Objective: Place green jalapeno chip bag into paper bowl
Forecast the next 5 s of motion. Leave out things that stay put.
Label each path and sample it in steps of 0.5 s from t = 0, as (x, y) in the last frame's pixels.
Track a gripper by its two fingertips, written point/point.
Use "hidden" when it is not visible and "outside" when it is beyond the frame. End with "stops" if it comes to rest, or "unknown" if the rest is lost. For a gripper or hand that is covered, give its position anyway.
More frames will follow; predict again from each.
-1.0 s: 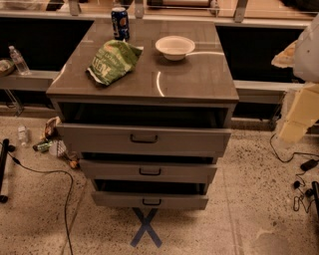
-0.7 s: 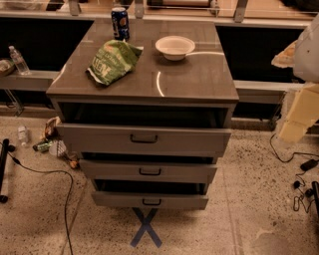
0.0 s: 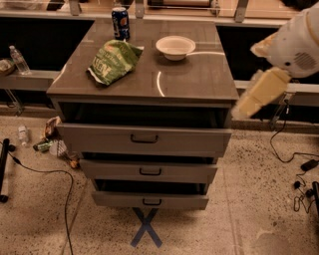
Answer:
green jalapeno chip bag: (114, 61) (114, 61) (114, 61) (114, 61) (114, 61) (114, 61) (108, 61) (98, 62) (85, 65) (89, 62) (102, 53)
robot gripper: (237, 115)/(252, 49) (199, 88)/(226, 44) (162, 60)/(191, 39) (150, 65)/(177, 46) (134, 70)/(158, 51) (116, 72)/(138, 53) (105, 68)/(125, 51) (101, 63)/(114, 51) (102, 56)/(104, 53) (104, 49)/(106, 47) (111, 33)/(113, 30)

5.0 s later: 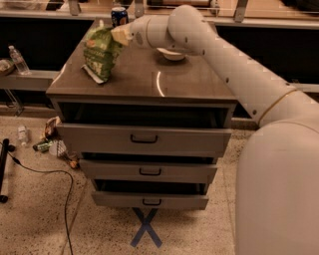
green jalapeno chip bag: (102, 53) (114, 26) (135, 11) (161, 9) (182, 10) (185, 18) (185, 27) (183, 28) (182, 30) (189, 40) (194, 52)
robot gripper: (111, 33)/(113, 30) (125, 7)/(127, 5) (149, 0)/(151, 0) (174, 0)/(176, 0) (194, 0)/(196, 0) (196, 5)/(198, 3) (194, 12)/(196, 10) (190, 16)/(192, 14) (189, 18)/(191, 15) (185, 22)/(195, 17) (169, 27)/(197, 17)

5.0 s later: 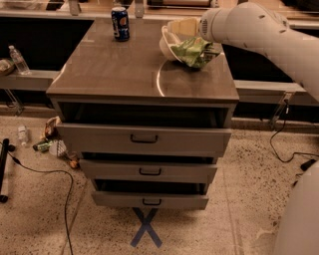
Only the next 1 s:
robot gripper: (169, 27)/(197, 17) (178, 29)/(206, 19) (205, 33)/(229, 23)

